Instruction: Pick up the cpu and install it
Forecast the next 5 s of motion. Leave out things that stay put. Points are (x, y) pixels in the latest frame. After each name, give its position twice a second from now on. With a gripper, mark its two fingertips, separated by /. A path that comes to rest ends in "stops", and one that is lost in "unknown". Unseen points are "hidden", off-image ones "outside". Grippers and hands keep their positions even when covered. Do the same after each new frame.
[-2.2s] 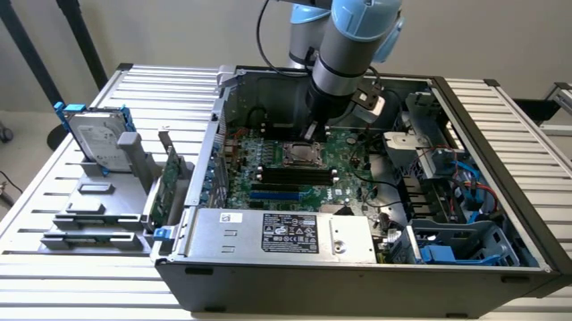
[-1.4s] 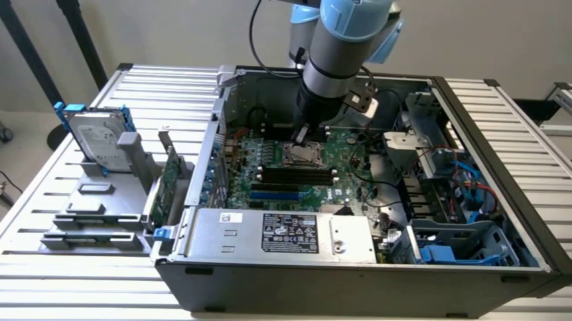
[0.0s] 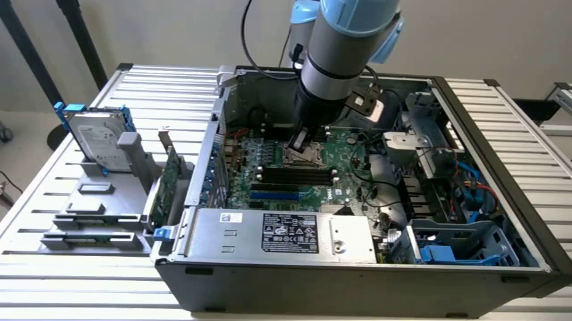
gripper: (301, 152)/(302, 152) (299, 152)/(300, 152) (296, 152)/(296, 152) (290, 152)/(290, 152) (286, 154)/(287, 153) (283, 154)/(283, 154) (284, 154)/(284, 154) (284, 151)/(284, 151) (285, 149)/(285, 149) (285, 151)/(286, 151) (285, 154)/(286, 154)

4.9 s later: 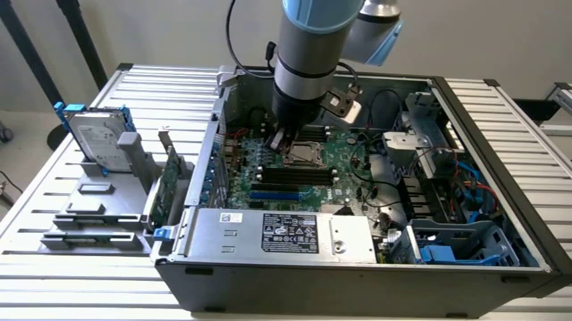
gripper: (285, 154)/(286, 153) (285, 156)/(286, 156) (285, 158)/(285, 158) (283, 160)/(283, 160) (281, 161)/(281, 161) (280, 161)/(280, 161) stops

